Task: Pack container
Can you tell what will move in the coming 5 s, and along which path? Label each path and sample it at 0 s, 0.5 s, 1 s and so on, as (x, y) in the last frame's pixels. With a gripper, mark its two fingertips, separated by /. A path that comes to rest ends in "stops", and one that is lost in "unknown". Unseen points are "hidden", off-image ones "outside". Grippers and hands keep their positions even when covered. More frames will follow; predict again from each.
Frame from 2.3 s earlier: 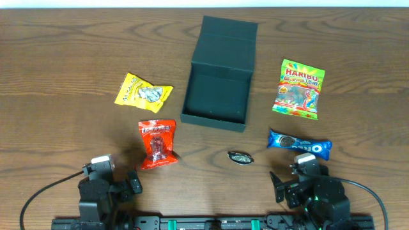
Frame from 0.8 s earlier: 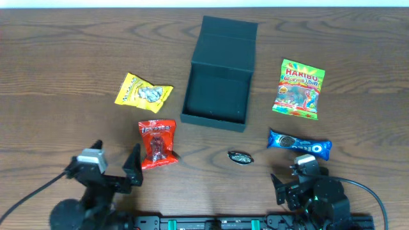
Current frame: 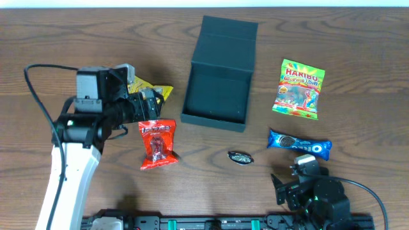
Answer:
yellow candy bag: (144, 93) (144, 93) (144, 93) (144, 93) (144, 94) (144, 97) (143, 99) (142, 99) (145, 98) (180, 88) (218, 84)
robot's left gripper: (134, 104)/(162, 99) (125, 72)/(148, 50) (128, 94)/(148, 71) (140, 104)/(158, 83) (135, 107)/(154, 86) (137, 104)/(149, 89) (139, 106)/(147, 97) (142, 102)/(143, 101) (144, 98)/(144, 98) (180, 74)/(180, 74) (231, 78)/(232, 78)

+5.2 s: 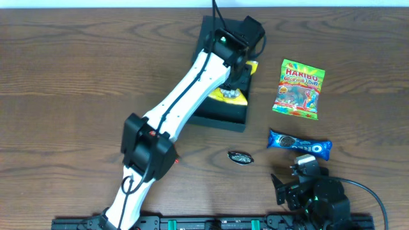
yellow candy bag: (234, 83) (233, 88) (231, 93) stops
robot's left gripper: (230, 83)/(231, 84) (230, 96)/(230, 96) (221, 98)/(230, 100) (208, 88)/(237, 96) (177, 85)/(214, 91) (153, 124)/(187, 129) (145, 152)/(175, 150) (148, 150)/(177, 147) (150, 150)/(178, 146) (154, 150)/(173, 147) (158, 149)/(168, 147)

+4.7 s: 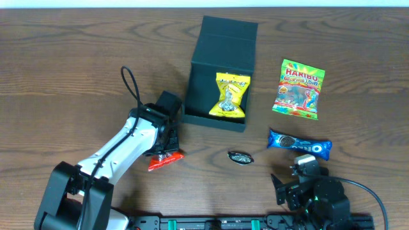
red candy bag: (162, 144) (162, 142) (160, 141) (162, 125) (178, 96) (199, 89) (203, 89) (206, 89) stops
robot's left gripper: (156, 149)/(170, 147) (160, 149)/(165, 148) (160, 151)/(163, 151) (159, 135)/(163, 134) (172, 98)/(175, 98) (199, 93)/(202, 93) (205, 91)/(208, 91) (205, 94)/(208, 95) (203, 97)/(210, 98) (191, 93)/(219, 96) (180, 69)/(211, 73)

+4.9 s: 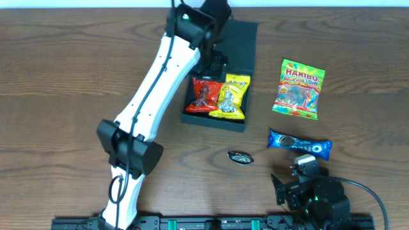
robot's left gripper: (185, 75)/(215, 79) (144, 82)/(183, 89) (95, 150)/(138, 148) (93, 156)/(135, 155) (93, 156)/(135, 155) (93, 156)/(135, 155) (94, 155)/(136, 153) (96, 152)/(138, 150) stops
robot's right gripper: (273, 175)/(305, 165) (273, 175)/(305, 165) (270, 166)/(302, 155) (268, 156)/(300, 145) (291, 136)/(331, 129) (260, 108)/(295, 107) (299, 67)/(330, 79) (289, 72)/(316, 82) (285, 83)/(311, 93) (288, 89)/(309, 96) (298, 93)/(298, 93)

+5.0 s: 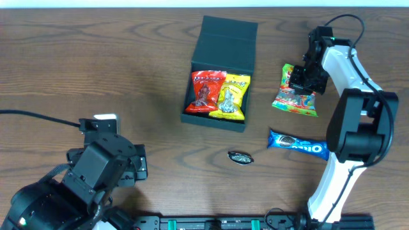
green Haribo gummy bag: (298, 91) (299, 87) (302, 77) (251, 86) (228, 91) (226, 94) (226, 93) (226, 92) (225, 94) (224, 97) (223, 98)
robot's right gripper: (298, 93)/(298, 93) (299, 93)/(299, 93) (305, 80)/(305, 80) (241, 91)/(241, 91) (229, 98)/(229, 98) (222, 93)/(222, 93) (227, 96)/(227, 96) (228, 96)/(228, 96) (209, 80)/(239, 88) (212, 70)/(242, 76) (211, 75)/(240, 80)

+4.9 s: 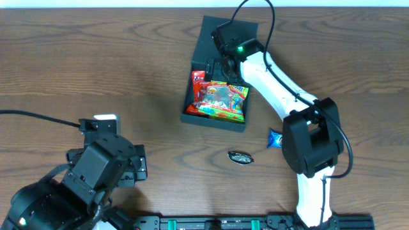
green Haribo gummy bag: (222, 99) (224, 93) stops
robot's right gripper: (211, 75)/(240, 80) (215, 70)/(247, 73) (254, 103)/(292, 107) (269, 101)/(292, 129) (287, 118)/(289, 151) (297, 123)/(295, 153) (296, 128)/(294, 157) (297, 126)/(296, 155) (296, 130)/(296, 154) (297, 138)/(297, 146) (296, 140)/(296, 144)

